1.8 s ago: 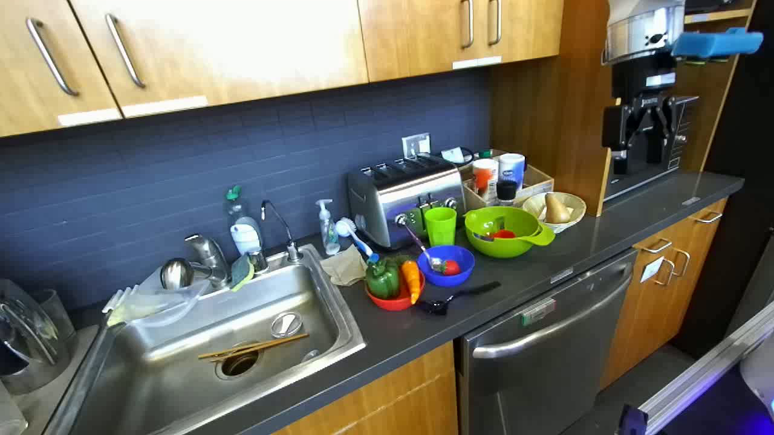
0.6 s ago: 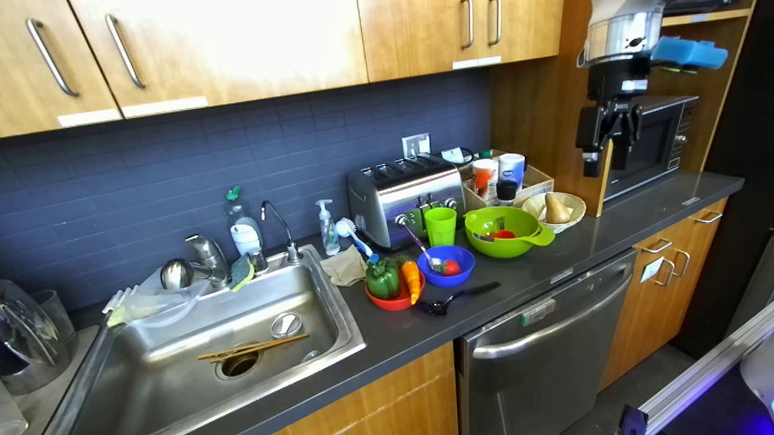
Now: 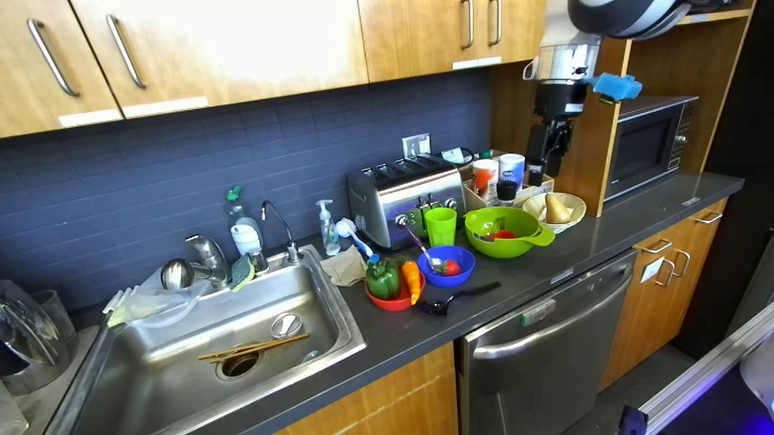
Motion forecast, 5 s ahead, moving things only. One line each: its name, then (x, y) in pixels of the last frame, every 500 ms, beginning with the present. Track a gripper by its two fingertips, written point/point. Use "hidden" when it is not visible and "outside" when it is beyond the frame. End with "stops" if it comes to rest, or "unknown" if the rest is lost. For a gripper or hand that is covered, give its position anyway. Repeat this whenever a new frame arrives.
gripper: (550, 175)/(534, 183) (536, 172)/(524, 178) (528, 186)/(521, 192) (516, 205)/(513, 212) (514, 205)/(512, 211) (505, 198)/(504, 208) (505, 195)/(505, 205) (511, 208)/(523, 216) (505, 205)/(527, 208) (493, 213)/(523, 212) (488, 213)/(519, 208)

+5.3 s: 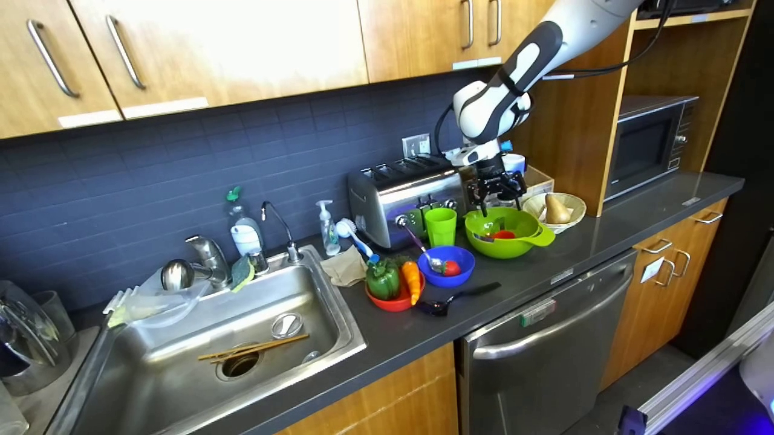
gripper: (487, 215)/(518, 209) (487, 216)/(518, 210) (481, 223)/(512, 218) (484, 221)/(514, 215) (485, 222)/(515, 215) (484, 223)/(514, 217) (489, 226)/(509, 222) stops

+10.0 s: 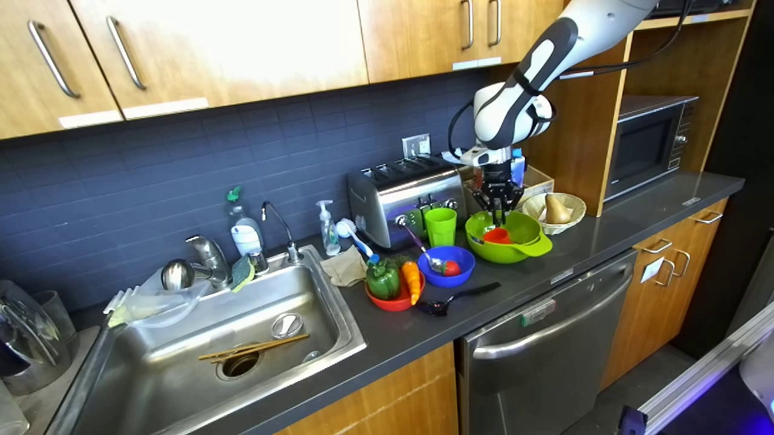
red measuring cup with metal handle: (497, 233) (494, 220) (498, 217) (498, 218) (498, 218) (497, 220) (493, 220) (491, 218) (489, 215) (493, 216) (495, 227)
gripper: (496, 223)/(503, 223) (495, 204)/(502, 204) (500, 203)/(507, 204) (500, 205)/(507, 206) (499, 203)/(506, 204) (498, 204)/(505, 205) (493, 205)/(500, 206) (492, 202)/(498, 204) (487, 199)/(494, 201) (491, 200)/(498, 202) (492, 200)/(505, 205)

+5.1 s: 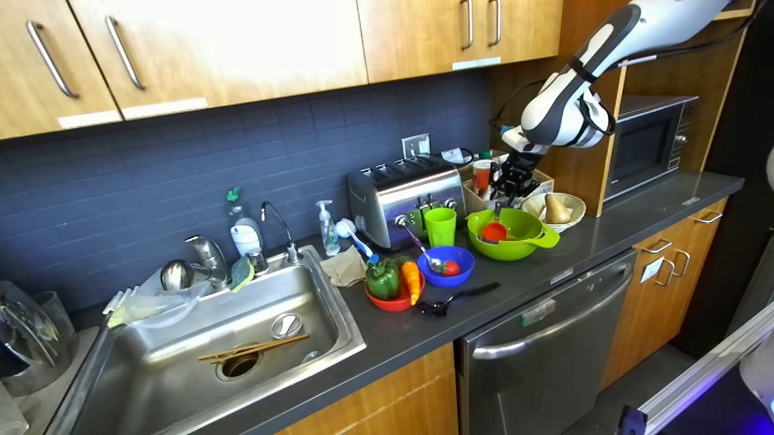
gripper: (492, 200)/(506, 205) (493, 201)/(522, 210) (501, 208)/(534, 212) (499, 212)/(531, 213) (500, 201)/(532, 198) (501, 207)/(531, 201) (499, 215)/(528, 206) (499, 215)/(527, 205) (488, 213)/(516, 203) (492, 204)/(519, 193) (495, 205)/(519, 194)

